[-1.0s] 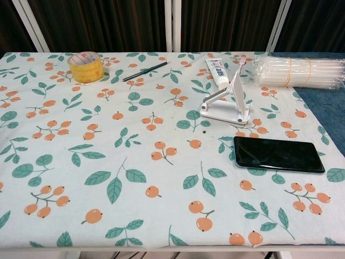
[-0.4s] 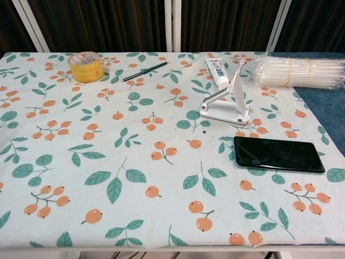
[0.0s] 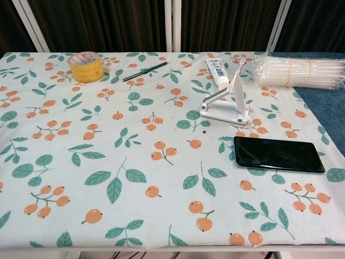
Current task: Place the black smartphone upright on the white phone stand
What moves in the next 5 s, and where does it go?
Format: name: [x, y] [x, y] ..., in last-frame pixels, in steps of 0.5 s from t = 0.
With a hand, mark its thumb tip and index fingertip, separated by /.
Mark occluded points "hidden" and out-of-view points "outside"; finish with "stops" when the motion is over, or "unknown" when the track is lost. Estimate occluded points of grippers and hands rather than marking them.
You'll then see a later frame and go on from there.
black smartphone: [277, 154] [277, 154] [277, 154] [277, 154] [277, 154] [276, 155] [275, 154] [276, 150] [277, 148] [279, 137] [281, 77]
five-fingered robot hand: outside [308, 172]/[284, 113] [287, 173]/[266, 119] [271, 171]/[254, 122] [265, 172]/[249, 130] [263, 172]/[248, 136] [262, 170]/[247, 134] [264, 165]/[249, 129] [264, 161]/[250, 125] [267, 152]/[252, 112] [270, 90]/[263, 43]

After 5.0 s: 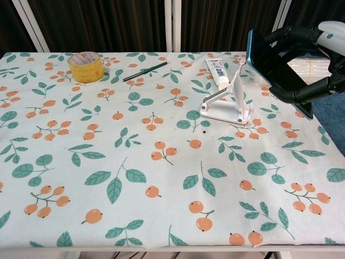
black smartphone: [281, 77] [273, 58] [238, 69] [237, 66] [239, 73] [240, 78] [241, 81] [241, 80] [241, 81] stops
five-fingered robot hand: [270, 90]/[263, 43] [266, 64]/[264, 26] [231, 71]/[231, 38] [230, 67]/[230, 36] [233, 73]/[234, 43] [235, 79]/[236, 49] [235, 81]/[237, 52] [236, 80]/[237, 51] [235, 82]/[236, 52] [232, 86]/[236, 52] [243, 94]/[253, 43]

